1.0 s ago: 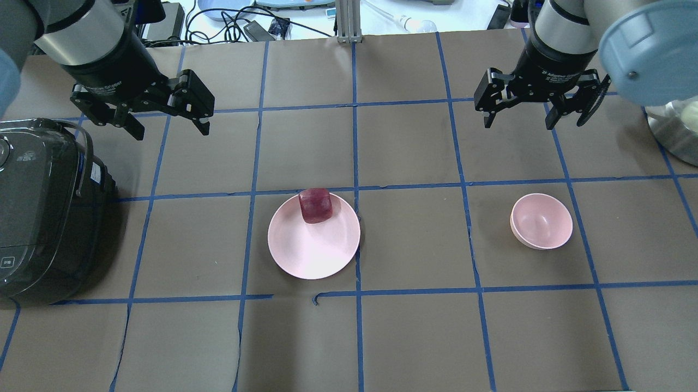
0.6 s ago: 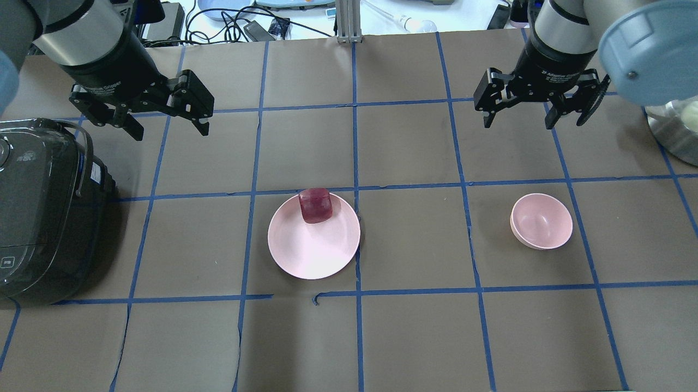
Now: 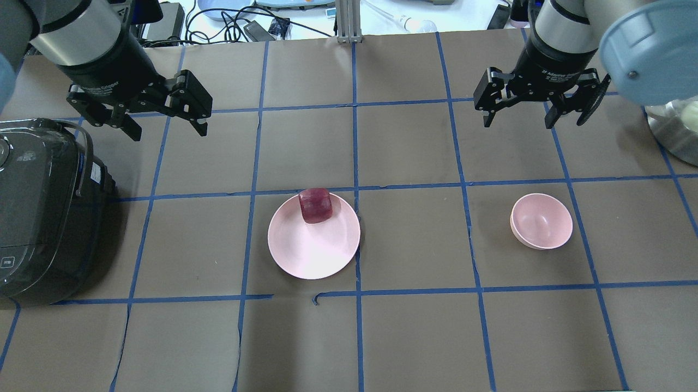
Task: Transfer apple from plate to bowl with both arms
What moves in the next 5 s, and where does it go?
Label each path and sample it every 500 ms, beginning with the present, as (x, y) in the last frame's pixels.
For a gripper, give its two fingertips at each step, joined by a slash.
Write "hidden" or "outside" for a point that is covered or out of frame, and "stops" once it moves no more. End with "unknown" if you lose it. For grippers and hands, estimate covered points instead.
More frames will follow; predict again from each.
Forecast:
robot's left gripper: (143, 136)/(203, 131) (143, 136)/(203, 131) (144, 136)/(204, 131) (144, 135)/(204, 130) (144, 140)/(205, 134) (154, 141)/(214, 135) (227, 148)/(280, 141) (279, 174)/(322, 164) (295, 201)/(334, 190) (302, 208)/(337, 199) (302, 201)/(331, 196)
robot's right gripper: (487, 123)/(543, 125) (486, 126)/(542, 127) (482, 129)/(537, 130) (476, 132)/(531, 132) (482, 135)/(537, 134) (492, 135)/(546, 132) (550, 155)/(598, 152) (555, 205)/(595, 201) (538, 230)/(575, 225) (543, 234)/(564, 232) (553, 225)/(555, 225)

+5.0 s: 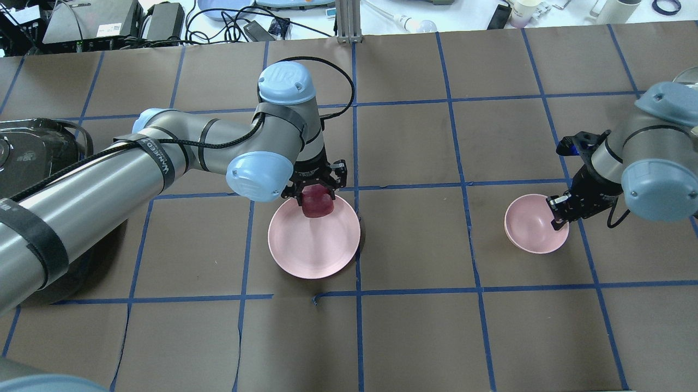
dark red apple: (316, 200) (326, 181) (336, 169) (344, 172) (358, 176) (383, 185) (406, 210) (409, 222) stops
small pink bowl: (537, 223) (471, 217) (419, 215) (401, 221) stops
robot's left gripper: (302, 201)/(331, 196) (301, 175)/(333, 170) (323, 170)/(356, 168) (327, 171)/(361, 169) (342, 175)/(375, 169) (363, 185)/(395, 175) (390, 210)/(421, 201) (393, 225)/(423, 218) (384, 213)/(426, 205) (346, 188)/(390, 180) (290, 162)/(340, 160)
robot's right gripper: (553, 225)/(555, 225) (496, 211)/(498, 211) (440, 221)/(442, 221) (422, 226)/(425, 226) (422, 199)/(458, 202) (462, 182)/(505, 185) (476, 179)/(522, 182) (486, 176)/(533, 178) (494, 165)/(544, 167) (502, 135)/(557, 136) (478, 123)/(535, 125)

